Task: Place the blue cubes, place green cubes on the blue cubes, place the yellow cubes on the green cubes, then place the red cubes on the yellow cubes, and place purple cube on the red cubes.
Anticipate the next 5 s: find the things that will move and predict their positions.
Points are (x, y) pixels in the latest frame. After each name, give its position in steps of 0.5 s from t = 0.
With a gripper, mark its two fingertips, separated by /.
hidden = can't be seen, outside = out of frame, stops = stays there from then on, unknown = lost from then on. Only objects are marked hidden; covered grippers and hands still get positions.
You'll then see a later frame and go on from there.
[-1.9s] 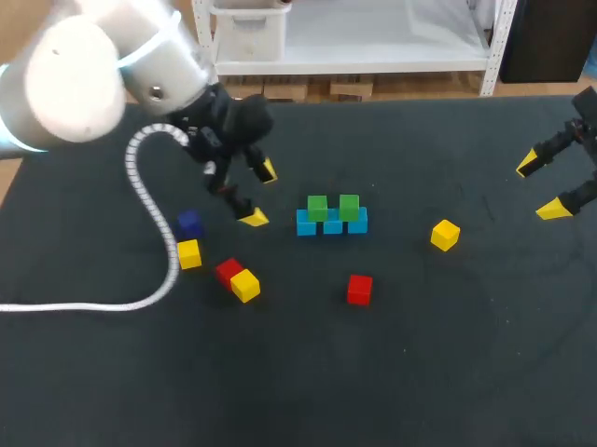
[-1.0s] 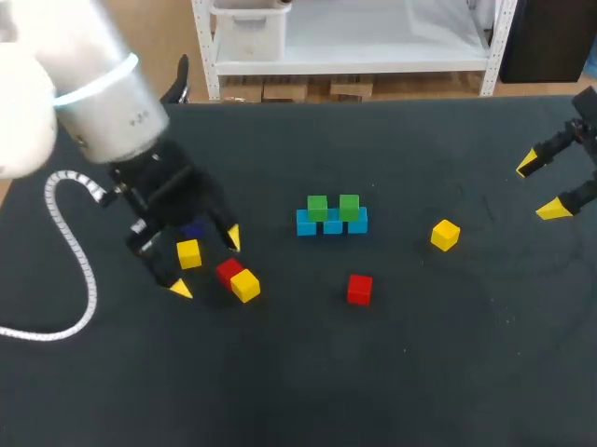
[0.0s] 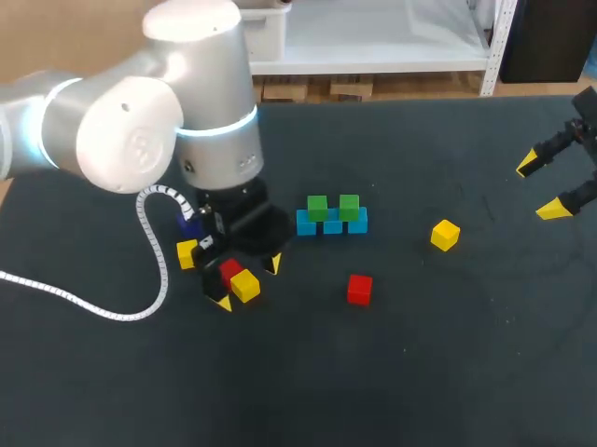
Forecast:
yellow cube: (245, 286) (245, 286) (247, 272) (251, 238) (262, 208) (301, 194) (334, 184) (339, 185) (337, 188) (335, 190) (334, 192)
robot's left gripper: (271, 272)/(229, 305) (264, 277)/(235, 301) (260, 282)/(246, 295) (265, 248)/(254, 262) (270, 198)/(267, 212) (318, 178)/(315, 193) (344, 176)/(342, 190) (349, 176)/(350, 188) (343, 180)/(345, 192) (342, 184)/(344, 197) (341, 184)/(344, 197)

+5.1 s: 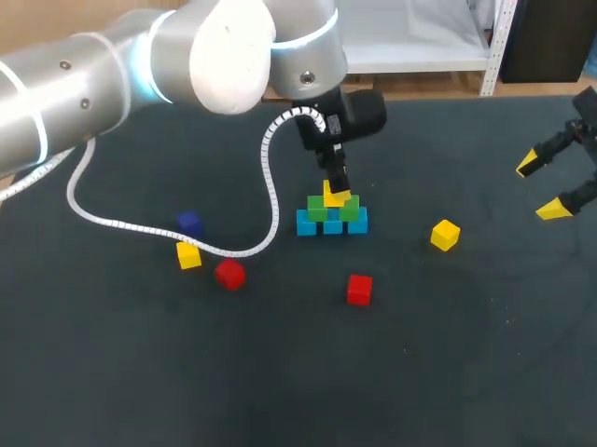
robot's left gripper: (342, 184)/(344, 197) (342, 184)/(344, 197) (342, 186)/(344, 198) (342, 186)/(344, 198) (340, 181)/(344, 203) (337, 175)/(342, 207) (328, 182)/(333, 212) (326, 186)/(331, 214) (324, 179)/(331, 215) (293, 157)/(296, 195) (207, 183)/(210, 222)

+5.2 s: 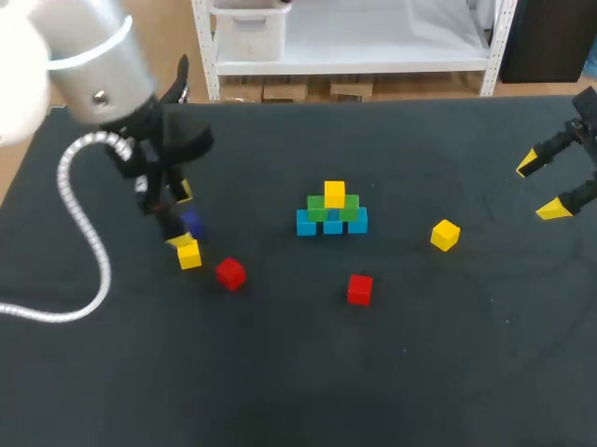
yellow cube: (189, 254) (189, 254) (189, 254) (189, 254) (187, 253) (186, 238) (206, 209) (254, 185) (287, 182) (301, 187) (308, 190)
robot's left gripper: (183, 201)/(184, 243) (159, 224)/(158, 266) (172, 232)/(172, 273) (179, 233)/(179, 268) (191, 242)/(192, 262) (184, 238)/(182, 253) (199, 198)/(195, 214) (260, 179)/(259, 193) (291, 174)/(290, 188) (305, 181)/(304, 195) (311, 184)/(310, 197)

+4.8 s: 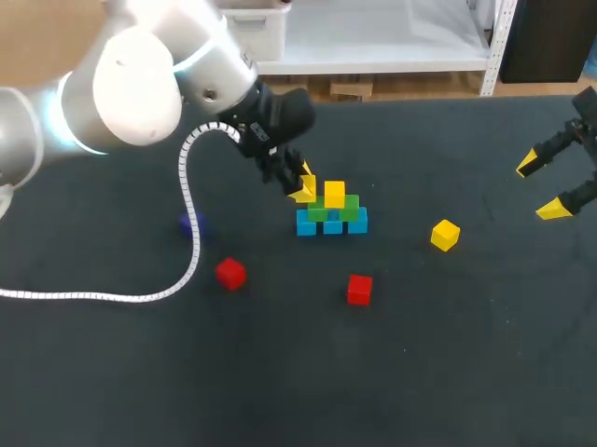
robot's left gripper: (308, 183)/(307, 196) (313, 186)/(312, 199) (315, 188)/(314, 201) (316, 187)/(315, 200) (315, 187)/(314, 200) (315, 187)/(314, 200) (316, 187)/(315, 200) (316, 187)/(316, 200) (317, 188)/(316, 201) (316, 176)/(315, 213) (286, 161)/(284, 198)

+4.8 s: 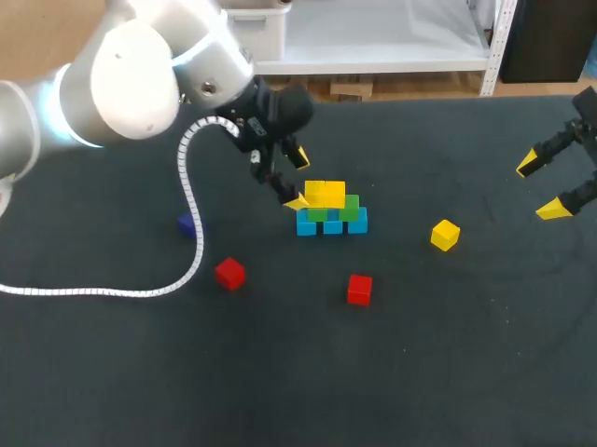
yellow cube: (445, 236) (445, 236) (445, 236) (445, 236) (445, 236) (445, 236) (445, 236) (445, 236) (445, 232) (438, 212) (420, 190)
robot's left gripper: (304, 167)/(303, 205) (238, 162)/(233, 202) (182, 175)/(170, 219) (156, 180)/(142, 226) stops
robot's right gripper: (540, 214)/(522, 174) (540, 214)/(522, 174) (540, 214)/(522, 174) (540, 214)/(522, 174) (499, 230)/(465, 188) (479, 244)/(431, 213) (467, 242)/(422, 212) (471, 249)/(429, 219) (455, 243)/(440, 232) (447, 205)/(437, 193) (425, 188)/(421, 175)

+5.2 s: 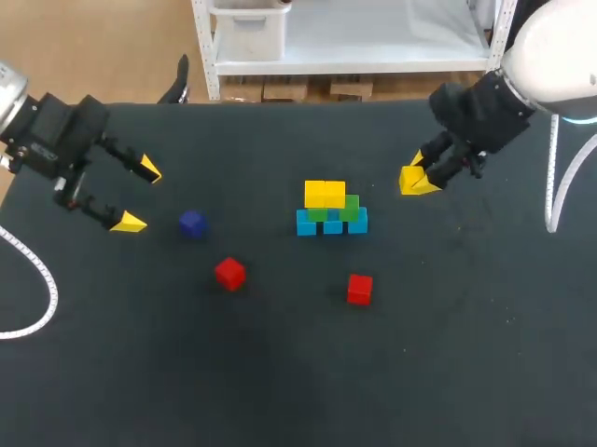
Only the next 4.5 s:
yellow cube: (412, 181) (384, 185) (368, 190) (364, 192) (362, 192) (358, 193) stops
robot's right gripper: (416, 189)/(412, 175) (388, 194)/(385, 180) (372, 199)/(371, 185) (368, 201)/(367, 187) (365, 201)/(364, 187) (361, 202)/(360, 188) (360, 204)/(359, 189) (359, 204)/(358, 189) (357, 203)/(357, 189) (360, 215)/(358, 179)

